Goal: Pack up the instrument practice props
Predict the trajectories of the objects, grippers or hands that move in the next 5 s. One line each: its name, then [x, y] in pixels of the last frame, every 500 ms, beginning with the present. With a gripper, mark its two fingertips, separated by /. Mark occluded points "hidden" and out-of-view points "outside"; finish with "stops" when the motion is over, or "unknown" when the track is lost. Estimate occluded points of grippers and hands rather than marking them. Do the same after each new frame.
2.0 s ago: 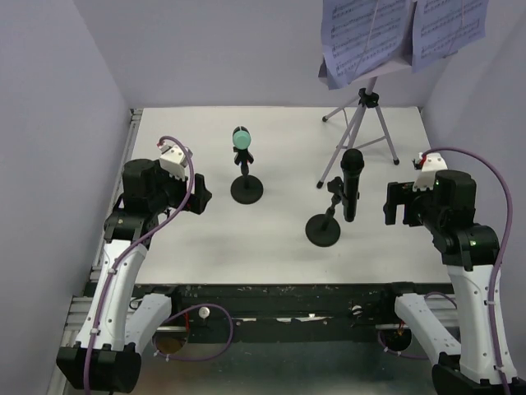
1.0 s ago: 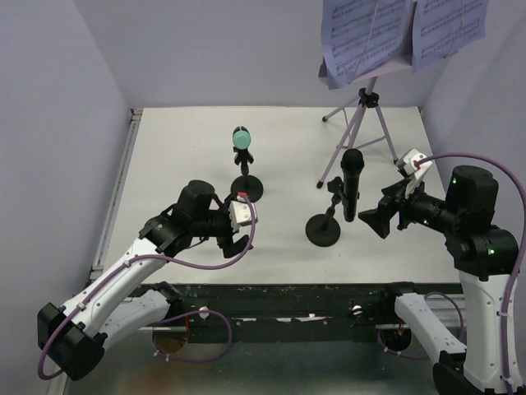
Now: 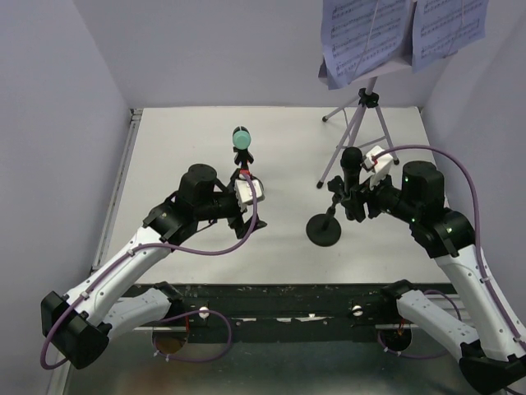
black microphone: [351, 181] [344, 184] [330, 191] [319, 191] [316, 192] [316, 191] [316, 191] [315, 196] [313, 187] [334, 180] [381, 196]
black mic stand with spring clip: [329, 216] [323, 216] [309, 223] [299, 229] [298, 230] [298, 230] [298, 230] [298, 229] stops
robot's left gripper: [259, 194]/[267, 224] [267, 189]/[274, 221] [285, 188]/[288, 221] [291, 185]/[297, 216] [306, 183]/[305, 211] [305, 189]/[302, 219] [305, 199]/[304, 212] stops
robot's right gripper: [342, 201]/[358, 186] [337, 202]/[345, 190] [320, 213]/[324, 200] [311, 214]/[313, 200] [310, 214]/[312, 200] [310, 214]/[312, 200] [310, 213]/[312, 200] [311, 216]/[315, 196] [303, 194]/[305, 184] [324, 136]/[330, 123] [372, 192]/[383, 187]

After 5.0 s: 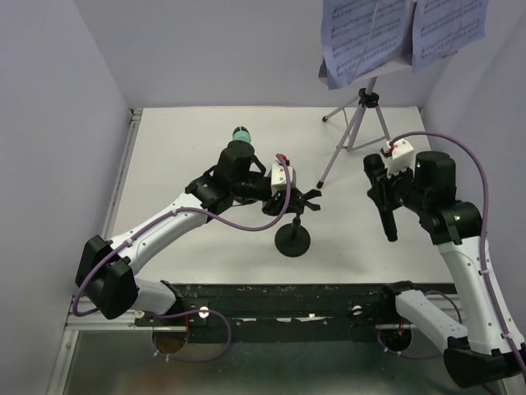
black microphone: [381, 196] [418, 237] [420, 242] [421, 242] [418, 244] [414, 246] stops
robot's left gripper: [302, 197]/[302, 210] [301, 197]/[301, 210] [300, 197]/[300, 211] [299, 198]/[299, 211] [299, 197]/[299, 211] [293, 195]/[294, 224] [275, 190]/[277, 223] [264, 204]/[267, 236] [267, 202]/[271, 233] [286, 182]/[290, 212] [296, 187]/[297, 211]
robot's right gripper: [371, 191]/[382, 186] [411, 234]/[422, 233] [415, 244]/[426, 243] [416, 242]/[431, 240] [412, 240]/[431, 238] [410, 235]/[430, 232] [389, 191]/[408, 178] [329, 213]/[332, 188] [307, 211]/[307, 191] [307, 201]/[309, 185] [309, 208]/[310, 197]

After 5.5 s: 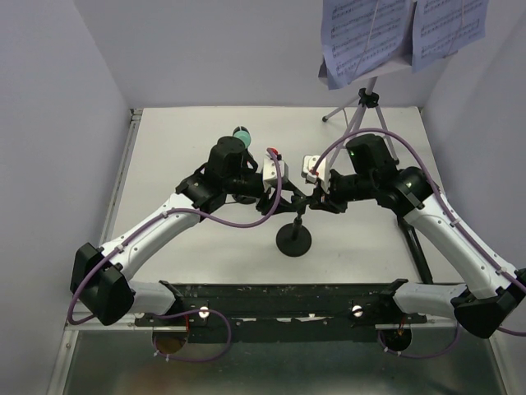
black mic stand with spring clip: [297, 226] [297, 226] [297, 226] [296, 225] [290, 226] [290, 226] [290, 227] [290, 230] [291, 230] [321, 226] [379, 193]
robot's left gripper: [298, 191]/[298, 209] [298, 192]/[298, 209] [299, 187]/[299, 210] [296, 191]/[297, 215] [292, 175]/[297, 200] [287, 170]/[295, 192] [291, 169]/[298, 195] [289, 181]/[296, 203] [290, 178]/[298, 202] [275, 165]/[284, 191] [275, 170]/[283, 196]
robot's right gripper: [309, 206]/[310, 199] [309, 206]/[310, 200] [304, 205]/[304, 199] [301, 207]/[302, 200] [300, 206]/[301, 200] [301, 206]/[302, 199] [300, 205]/[301, 199] [300, 215]/[301, 209] [302, 216]/[303, 210] [335, 210]/[337, 206] [395, 180]/[400, 178]

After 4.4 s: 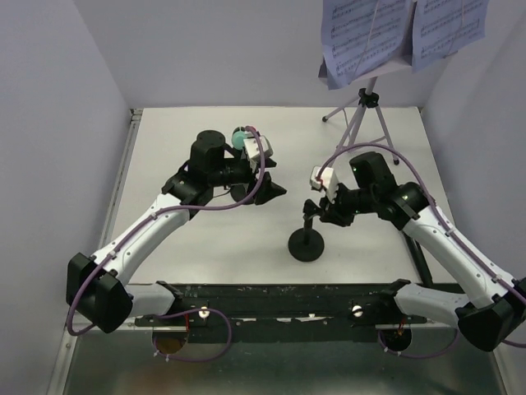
black mic stand with spring clip: [309, 232] [367, 199] [418, 182] [429, 183] [429, 187] stops
robot's left gripper: [277, 165]/[286, 190] [275, 169]/[283, 196] [272, 177]/[279, 203] [271, 179]/[278, 205] [272, 178]/[279, 205] [227, 130]/[247, 158] [227, 142]/[248, 158] [227, 159]/[251, 171] [231, 147]/[255, 155] [228, 150]/[244, 163] [231, 149]/[254, 157]
robot's right gripper: [321, 217]/[323, 212] [382, 186]/[387, 184] [437, 167]/[443, 167] [448, 173]/[454, 172] [440, 173]/[462, 169] [420, 164]/[449, 153] [379, 191]/[401, 175] [368, 190]/[388, 175] [370, 190]/[390, 176] [364, 190]/[381, 177] [362, 188]/[379, 175]

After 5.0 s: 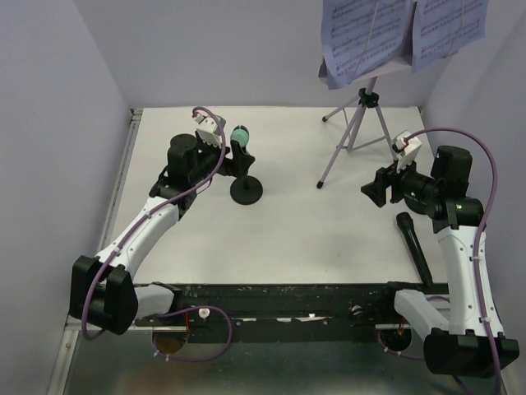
mint green microphone: [239, 137] [242, 139] [263, 159] [269, 173] [267, 182] [264, 184] [262, 185] [261, 186] stops
black mic stand with cradle holder: [245, 172] [244, 171] [258, 189] [262, 205] [264, 212] [264, 214] [264, 215] stops
robot's left gripper: [231, 149]/[254, 157] [239, 155]/[254, 166] [257, 170]/[263, 186] [265, 184]/[265, 200] [263, 192]/[262, 210] [255, 189]/[256, 215] [238, 202]/[247, 229] [242, 191]/[253, 216] [251, 193]/[260, 220] [253, 193]/[261, 218] [255, 196]/[261, 213]
robot's right gripper: [362, 187]/[379, 175] [362, 187]/[379, 175] [349, 192]/[362, 174] [316, 199]/[320, 177] [283, 197]/[283, 179] [281, 199]/[279, 187] [280, 199]/[279, 188] [281, 204]/[280, 193] [280, 206]/[279, 195] stops

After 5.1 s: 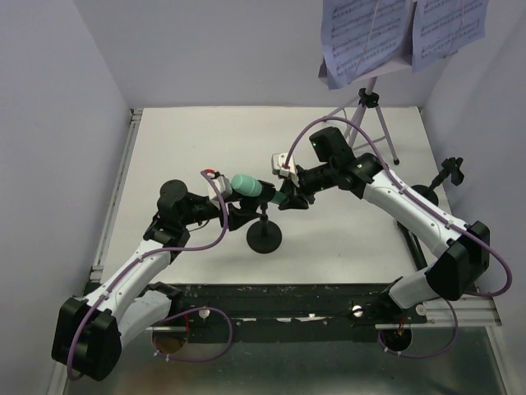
mint green microphone: [260, 190] [258, 190] [257, 188] [256, 186] [271, 168] [315, 174] [372, 205] [402, 221] [395, 246] [398, 253] [399, 253]
robot's left gripper: [255, 196]/[261, 213] [254, 197]/[260, 214] [253, 192]/[261, 214] [255, 199]/[259, 209] [252, 197]/[258, 209] [250, 192]/[258, 212] [246, 188]/[258, 214] [242, 186]/[256, 210] stops
robot's right gripper: [278, 208]/[277, 197] [282, 204]/[282, 192] [280, 203]/[280, 192] [280, 202]/[280, 191] [296, 181]/[298, 168] [340, 183]/[345, 171] [379, 217]/[387, 209] [406, 234]/[416, 229] [402, 261]/[411, 256] [404, 273]/[413, 268] [404, 270]/[416, 264]

